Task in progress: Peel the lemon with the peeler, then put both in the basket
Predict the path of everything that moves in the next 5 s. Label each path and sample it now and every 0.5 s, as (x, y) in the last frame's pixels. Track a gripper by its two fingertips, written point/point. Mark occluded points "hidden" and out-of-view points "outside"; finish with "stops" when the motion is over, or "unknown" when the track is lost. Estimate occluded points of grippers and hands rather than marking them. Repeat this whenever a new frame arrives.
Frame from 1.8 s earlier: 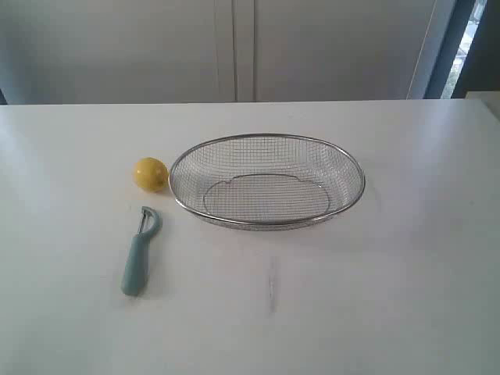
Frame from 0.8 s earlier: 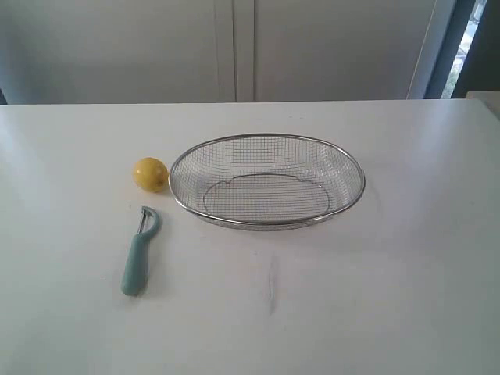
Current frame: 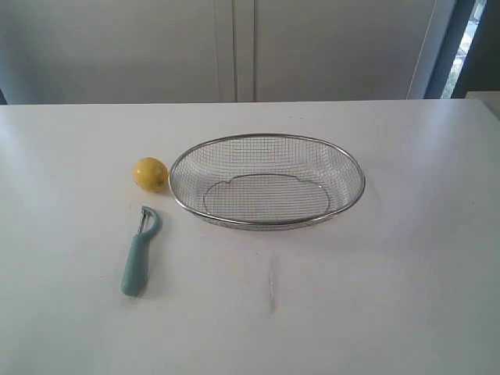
robot's right gripper: outside outside outside (487, 200)/(487, 200) (315, 115)/(315, 115) (172, 168)/(172, 168) (134, 216)/(134, 216) (112, 216)/(112, 216) (101, 242)/(115, 236) (111, 248)/(146, 239) (112, 260)/(145, 254)

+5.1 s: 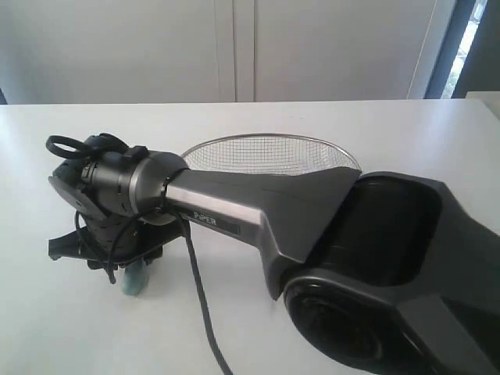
teal peeler: (140, 252) (142, 252) (140, 232) (132, 183) (146, 144) (249, 144) (336, 146) (353, 157) (370, 168) (384, 176) (384, 175)
robot's right gripper: (113, 261)/(146, 256) (117, 266)/(150, 261) (130, 268)/(149, 264) (113, 224)/(133, 213) (113, 158)/(131, 141) (205, 136)/(220, 118) (360, 176)/(376, 159) (396, 198)/(413, 185) (386, 200)/(403, 187) stops

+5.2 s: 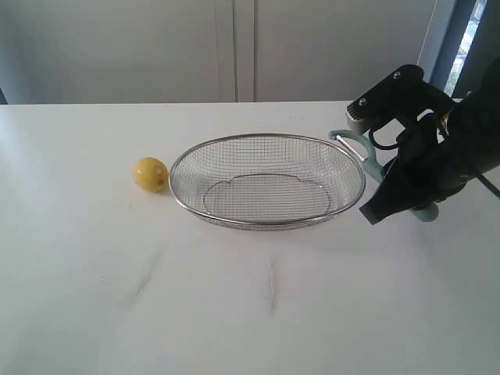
robot's left gripper: outside outside outside outside outside outside (18, 104)/(21, 105) (135, 153)/(132, 162) (156, 146)/(136, 182) (165, 153)/(146, 189) (168, 166)/(150, 200)

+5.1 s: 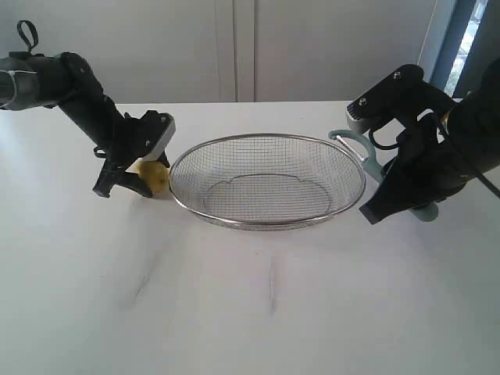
yellow lemon: (152, 177) (124, 169) (64, 188) (14, 219) (30, 224) (67, 197) (92, 167) (98, 151) (104, 155) (107, 157) (110, 159)
teal peeler: (384, 175) (384, 175) (384, 175) (384, 175) (384, 175) (384, 175) (384, 175) (383, 173) (376, 163) (333, 207) (284, 266)
robot's left gripper: (167, 167)/(152, 198) (130, 159)/(145, 177) (71, 139)/(97, 160) (4, 214)/(37, 256) (34, 213)/(71, 243) (87, 150)/(116, 190) (108, 153)/(130, 200) (119, 129)/(138, 174) (126, 131)/(139, 181) (133, 135)/(146, 186) (130, 135)/(146, 182)
robot's right gripper: (385, 198)/(401, 185) (385, 198)/(401, 185) (385, 198)/(401, 185) (385, 198)/(401, 185) (385, 198)/(401, 185) (385, 198)/(401, 185) (385, 198)/(401, 185) (385, 198)/(401, 185) (374, 182)/(391, 170) (349, 230)/(368, 226) (273, 288)/(291, 283)

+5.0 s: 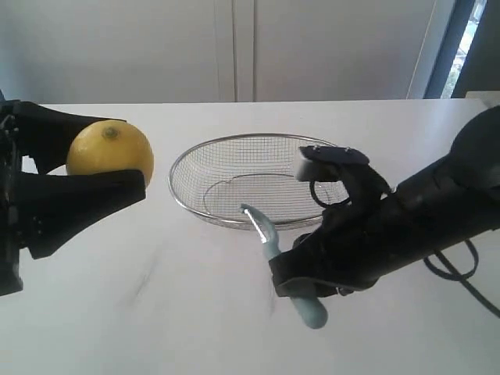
yellow lemon: (110, 159) (109, 156) (107, 154) (105, 160) (103, 171) (110, 176) (120, 184) (121, 183) (123, 180) stops
teal peeler: (284, 266) (228, 273) (202, 269) (195, 262) (199, 250) (195, 247) (190, 246) (187, 247) (189, 245) (192, 241) (182, 246)
robot's left gripper: (130, 135)/(146, 182) (128, 134)/(146, 180) (117, 132)/(142, 172) (122, 150)/(151, 198) (111, 145)/(143, 193) (113, 146)/(145, 194) (135, 159)/(162, 213) (131, 157)/(159, 208) (132, 153)/(160, 204) stops
robot's right gripper: (273, 288)/(291, 283) (216, 296)/(234, 291) (187, 300)/(206, 299) (176, 288)/(195, 290) (183, 271)/(202, 274) (178, 262)/(197, 267) (164, 274)/(185, 277) (170, 266)/(190, 269) (170, 266)/(190, 269) (174, 261)/(194, 264) (167, 267)/(187, 270)

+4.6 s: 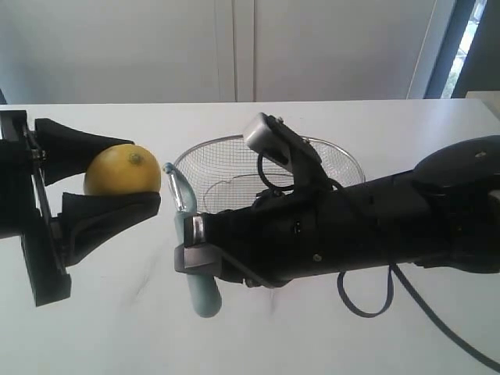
yellow lemon: (123, 177) (123, 177) (118, 171) stops
teal peeler: (193, 241) (180, 247) (171, 241) (172, 229) (176, 216) (181, 183) (248, 152) (248, 227) (171, 234) (175, 221) (177, 213)
robot's left gripper: (132, 151)/(161, 200) (133, 151)/(161, 201) (123, 146)/(155, 192) (123, 146)/(155, 191) (120, 145)/(153, 189) (120, 145)/(153, 189) (120, 145)/(153, 190) (127, 147)/(157, 194) (127, 148)/(158, 194) (126, 147)/(156, 193) (123, 146)/(155, 191)
robot's right gripper: (174, 261)/(194, 264) (162, 266)/(182, 270) (147, 260)/(168, 263) (157, 248)/(178, 252) (157, 239)/(178, 242) (163, 209)/(185, 211) (239, 191)/(261, 186) (232, 251)/(253, 247) (153, 256)/(173, 254) (157, 242)/(177, 240) (160, 238)/(181, 236)

